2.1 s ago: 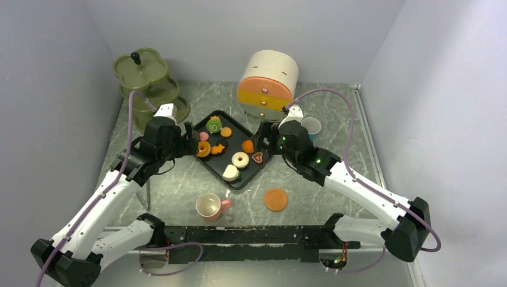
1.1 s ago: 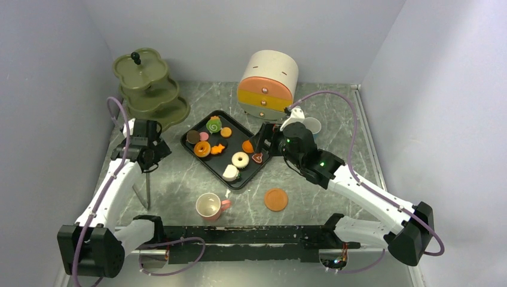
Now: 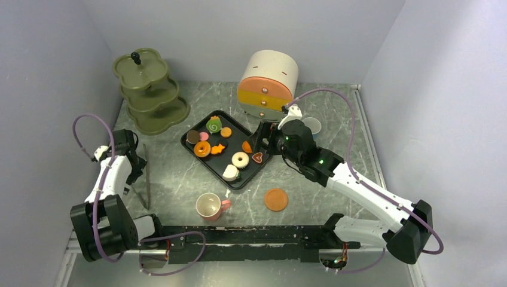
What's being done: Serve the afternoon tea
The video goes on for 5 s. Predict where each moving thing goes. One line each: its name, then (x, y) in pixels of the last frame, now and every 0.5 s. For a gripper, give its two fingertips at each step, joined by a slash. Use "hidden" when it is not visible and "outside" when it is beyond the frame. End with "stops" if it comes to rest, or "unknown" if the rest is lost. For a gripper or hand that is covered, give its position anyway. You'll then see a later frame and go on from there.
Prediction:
metal tongs: (142, 179) (146, 178) (155, 176) (158, 175) (158, 175) (159, 174) (163, 172) stops
robot's left gripper: (126, 191)/(138, 173) (134, 188)/(147, 169) (147, 182)/(161, 165) (151, 177)/(169, 162) (157, 170)/(171, 163) (166, 168)/(172, 166) (170, 162)/(171, 162) (165, 159)/(173, 155) (157, 161)/(177, 149) (157, 180)/(174, 167) (158, 181)/(174, 168)

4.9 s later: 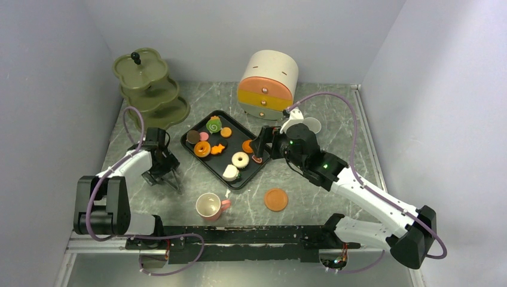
metal tongs: (164, 171) (164, 171) (164, 171) (164, 171) (164, 171) (164, 171) (165, 172) (165, 173) (160, 164) (155, 152) (158, 146)
robot's left gripper: (158, 182)/(174, 169) (157, 178)/(173, 166) (157, 177)/(171, 165) (157, 176)/(168, 166) (155, 176)/(168, 164) (154, 176)/(168, 161) (154, 175)/(166, 162) (156, 176)/(166, 164) (155, 174)/(164, 162) (149, 164)/(158, 150) (155, 148)/(165, 137)

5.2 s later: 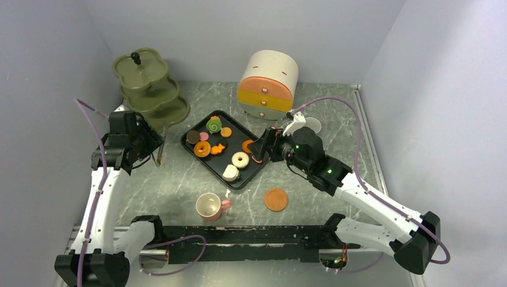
metal tongs: (160, 144) (162, 160) (164, 175) (166, 184) (166, 182) (166, 182) (167, 181) (167, 179) (164, 171) (161, 152) (166, 150)
robot's left gripper: (152, 148)/(164, 139) (156, 175)/(167, 166) (155, 185)/(167, 174) (155, 189)/(169, 175) (152, 185)/(167, 169) (155, 190)/(170, 174) (160, 188)/(172, 173) (160, 187)/(169, 175) (158, 178)/(167, 166) (159, 162)/(167, 150) (164, 149)/(172, 142)

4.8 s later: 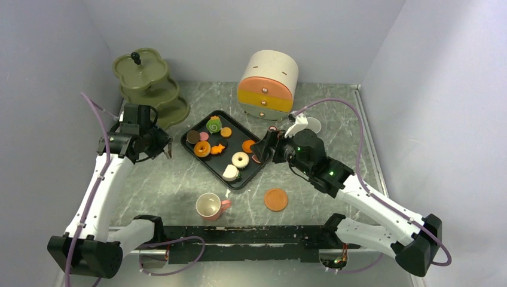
metal tongs: (164, 141) (169, 170) (169, 184) (168, 186) (167, 186) (168, 185) (165, 178) (161, 165) (163, 153) (178, 145) (193, 136)
robot's left gripper: (164, 149)/(172, 140) (166, 174)/(175, 168) (162, 185)/(172, 179) (157, 193)/(171, 183) (157, 193)/(172, 181) (157, 191)/(170, 178) (159, 188)/(167, 180) (159, 177)/(166, 169) (161, 154)/(168, 147) (179, 140)/(189, 137) (196, 139)/(209, 140)
robot's right gripper: (251, 146)/(271, 144) (251, 146)/(271, 144) (254, 144)/(273, 142) (258, 144)/(277, 142) (259, 144)/(278, 141) (260, 144)/(279, 142) (260, 147)/(279, 145) (259, 147)/(279, 145) (258, 147)/(278, 145) (259, 145)/(280, 143) (260, 142)/(281, 140)

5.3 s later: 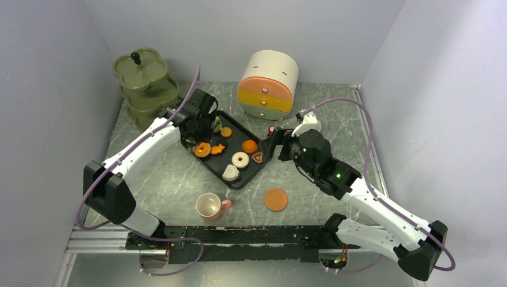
metal tongs: (201, 132) (203, 134) (204, 136) (204, 135) (200, 130) (185, 112) (170, 93) hidden hidden hidden hidden
robot's left gripper: (196, 138)/(209, 140) (199, 135)/(212, 138) (200, 137)/(213, 140) (201, 136)/(213, 139) (203, 133)/(211, 136) (197, 112)/(206, 114) (178, 86)/(189, 87) (157, 80)/(168, 80) (151, 76)/(163, 76) stops

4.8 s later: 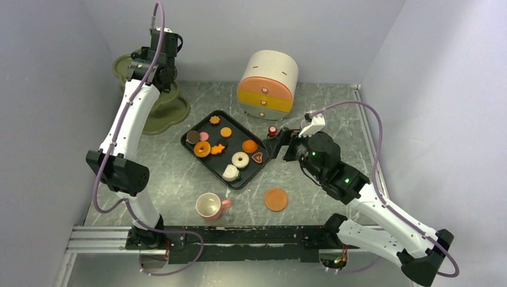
metal tongs: hidden hidden hidden hidden (159, 70) (180, 79) (196, 107) (198, 133) (201, 134) (196, 134) (188, 138)
green swirl roll cake: hidden (152, 51) hidden hidden hidden (151, 61) stops
robot's left gripper: (150, 75)/(162, 75) (147, 74)/(161, 75) (147, 75)/(161, 76) (148, 73)/(162, 74) (150, 70)/(165, 69) (176, 82)/(189, 83) (194, 109)/(205, 111) (194, 136)/(204, 139) (197, 141)/(207, 143) (191, 139)/(202, 141) (181, 139)/(192, 142)

